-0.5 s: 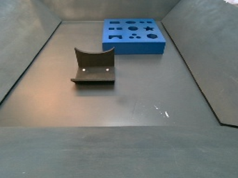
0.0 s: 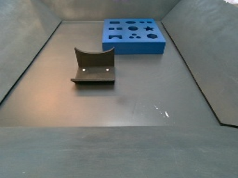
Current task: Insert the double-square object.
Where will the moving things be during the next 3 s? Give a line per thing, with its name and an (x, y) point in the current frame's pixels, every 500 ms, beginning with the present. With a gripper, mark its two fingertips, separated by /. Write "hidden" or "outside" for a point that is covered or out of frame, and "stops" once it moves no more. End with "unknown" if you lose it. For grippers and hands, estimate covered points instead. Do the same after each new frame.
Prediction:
purple double-square peg: hidden hidden (114, 13) (114, 14) (115, 15) (114, 20) (115, 25)
robot gripper: outside outside (106, 12)/(122, 11) (106, 12)/(123, 12) (107, 14)/(123, 13) (106, 19)/(122, 18) (107, 24)/(122, 23)

